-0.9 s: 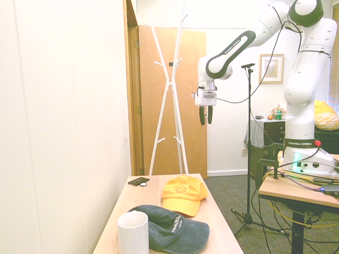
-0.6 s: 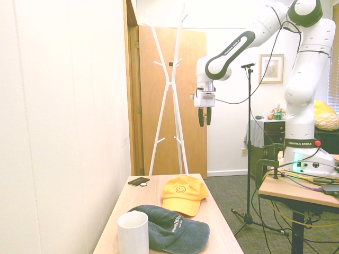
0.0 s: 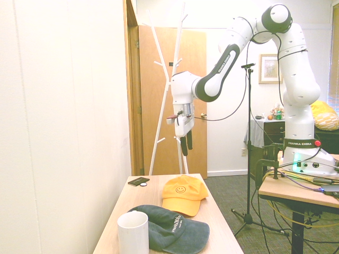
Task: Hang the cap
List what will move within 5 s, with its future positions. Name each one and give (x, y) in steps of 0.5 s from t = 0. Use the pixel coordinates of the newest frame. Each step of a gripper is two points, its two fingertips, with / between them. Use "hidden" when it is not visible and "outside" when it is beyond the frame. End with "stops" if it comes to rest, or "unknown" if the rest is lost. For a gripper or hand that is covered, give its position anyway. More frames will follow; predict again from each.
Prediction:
robot gripper: (186, 156)/(191, 149) (185, 176)/(188, 167) (188, 179)/(190, 170) (189, 179)/(190, 172) (190, 178)/(191, 175) (190, 177)/(191, 175) (190, 177)/(190, 175) (190, 177)/(190, 175) (189, 180)/(191, 173) (189, 182)/(191, 172) (189, 182)/(191, 173)

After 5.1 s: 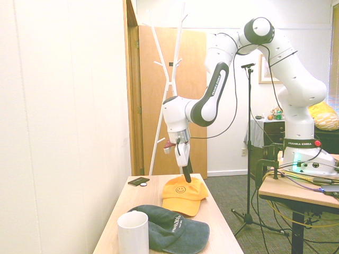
yellow smiley cap: (184, 195) (184, 195) (183, 194) (181, 188) (174, 148) (172, 89) (176, 51) (177, 59) (177, 71) (177, 77) (179, 80)
robot gripper: (189, 183)/(191, 173) (189, 181)/(191, 175) (190, 180)/(191, 177) (186, 170)/(187, 168) (178, 128)/(179, 127) (174, 70)/(175, 69) (177, 36)/(179, 35) (177, 45)/(178, 44) (176, 58)/(178, 56) (175, 65)/(179, 61) (175, 66)/(179, 58)

